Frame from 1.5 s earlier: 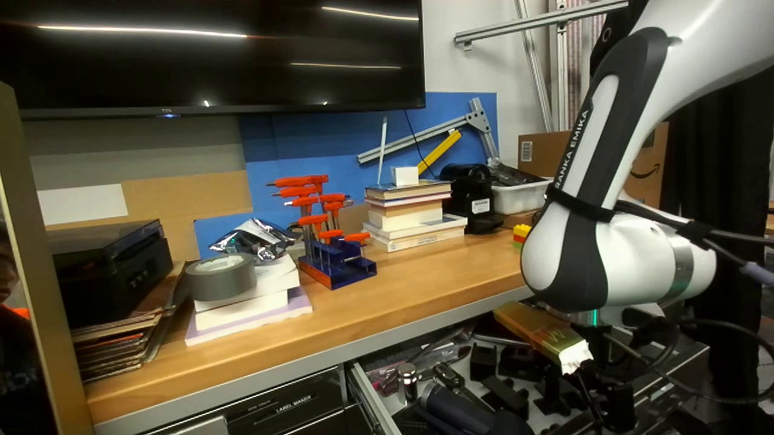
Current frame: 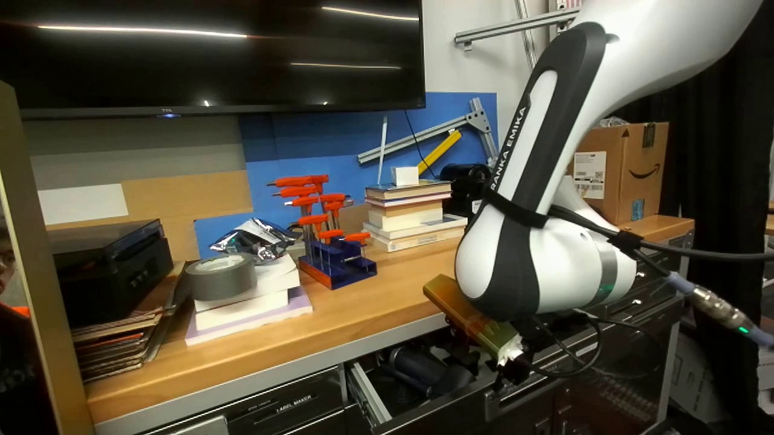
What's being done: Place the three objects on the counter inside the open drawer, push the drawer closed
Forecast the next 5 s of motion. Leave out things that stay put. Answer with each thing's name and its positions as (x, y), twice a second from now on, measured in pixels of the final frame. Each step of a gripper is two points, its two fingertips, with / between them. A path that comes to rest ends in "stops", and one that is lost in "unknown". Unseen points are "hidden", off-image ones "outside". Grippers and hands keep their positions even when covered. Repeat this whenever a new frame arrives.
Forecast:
black metal drawer: (480, 370) (480, 370) (480, 370) (480, 370) (480, 370) (480, 370) (479, 369) (473, 364) (464, 358) (458, 351) (456, 349)
gripper: (494, 388)/(456, 350) (517, 368)/(472, 339) (535, 348)/(488, 327) (586, 352)/(532, 339) (632, 376)/(568, 367) (683, 433)/(604, 418) outside outside outside (472, 428)/(440, 392) outside/(402, 408)

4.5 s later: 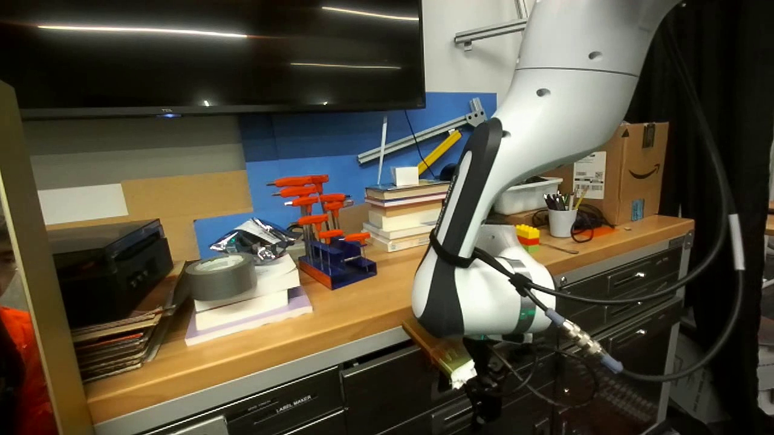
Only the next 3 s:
gripper: (476, 429)/(443, 393) outside/(404, 405) outside/(398, 422) (477, 409)/(434, 388) (536, 340)/(478, 339) (587, 268)/(528, 275) (645, 191)/(596, 193)

